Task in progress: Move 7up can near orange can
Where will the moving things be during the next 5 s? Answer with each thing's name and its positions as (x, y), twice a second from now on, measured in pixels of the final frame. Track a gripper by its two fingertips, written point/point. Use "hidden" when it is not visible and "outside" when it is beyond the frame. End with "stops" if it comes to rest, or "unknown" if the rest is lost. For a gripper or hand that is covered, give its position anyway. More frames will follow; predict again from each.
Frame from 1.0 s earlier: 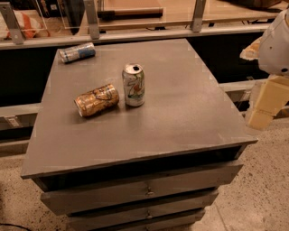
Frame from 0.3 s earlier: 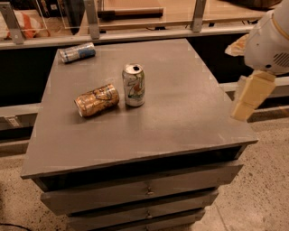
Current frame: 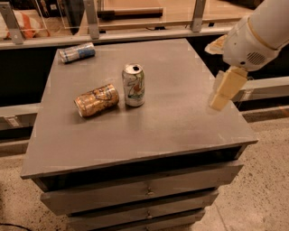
7up can: (134, 85) (134, 85) (134, 85) (134, 85) (134, 85) (135, 82) (140, 70) (144, 59) (148, 52) (144, 59) (141, 66)
robot gripper: (211, 112)/(205, 50) (185, 103)/(182, 48) (161, 96)/(159, 47) (148, 96)/(143, 52) (136, 92)/(133, 60) (130, 84)/(128, 62) (134, 72)/(132, 50) (138, 60)/(136, 38) (140, 53)/(138, 31) (136, 60)/(135, 38) (132, 68)/(132, 46)

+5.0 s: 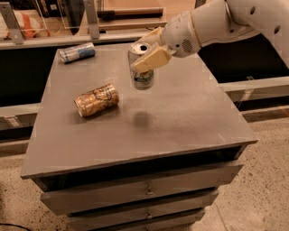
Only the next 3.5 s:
7up can: (141, 66) (137, 72) (135, 79) (135, 83) (135, 84) stops
robot gripper: (132, 68)/(132, 46) (128, 74)/(128, 53) (126, 81)/(127, 60) (126, 84)/(126, 64) (127, 84)/(127, 65) (135, 86)/(136, 58) (143, 88)/(145, 51) (149, 89)/(151, 47)

